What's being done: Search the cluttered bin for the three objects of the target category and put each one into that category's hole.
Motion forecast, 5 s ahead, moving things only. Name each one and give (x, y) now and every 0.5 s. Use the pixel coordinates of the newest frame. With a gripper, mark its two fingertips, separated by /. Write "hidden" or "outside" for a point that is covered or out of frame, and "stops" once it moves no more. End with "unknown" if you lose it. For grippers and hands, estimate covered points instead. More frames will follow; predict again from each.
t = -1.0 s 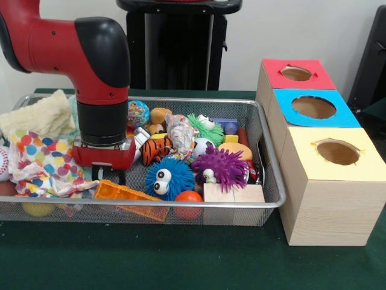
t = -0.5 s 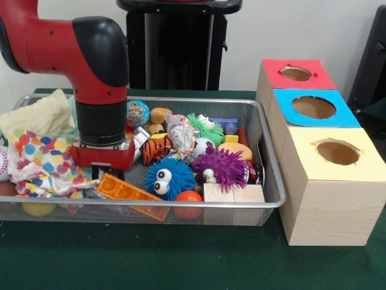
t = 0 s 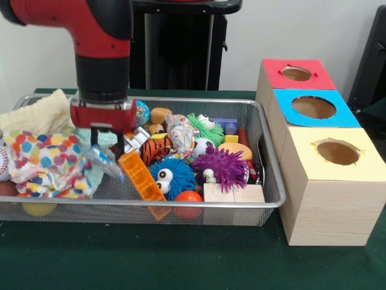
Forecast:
crushed clear plastic bottle: (107, 163) (102, 138) (125, 103) (148, 76) (169, 69) (189, 65) (222, 51) (247, 39) (260, 44) (273, 53) (285, 61)
long translucent orange building block: (144, 184) (119, 204) stops
gripper: (113, 171)/(99, 170) (107, 143)/(94, 142) (125, 112)/(112, 111) (142, 81)/(133, 80) (163, 69)/(155, 68) (180, 66)/(172, 65) (210, 54)/(202, 53) (237, 39)/(229, 38) (251, 41)/(243, 40) (265, 51)/(257, 50) (276, 60)/(268, 58)

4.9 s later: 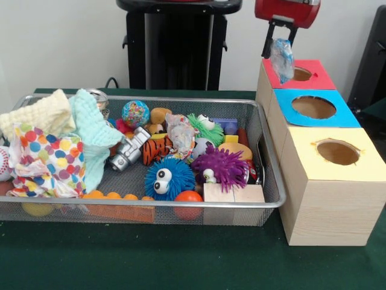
crushed clear plastic bottle: (282, 60) (296, 65) (305, 75) (304, 88) (304, 93) (307, 95) (311, 96) (310, 99) (311, 100) (308, 101) (315, 105)
gripper: (275, 59)/(267, 57) (286, 64)/(278, 62) (303, 71)/(295, 69) (293, 87)/(286, 85) (293, 98)/(285, 96) (295, 99)/(287, 96) (301, 101)/(294, 99) (304, 102)/(291, 98) (308, 104)/(287, 97) (307, 100)/(287, 94) (297, 47)/(276, 41)

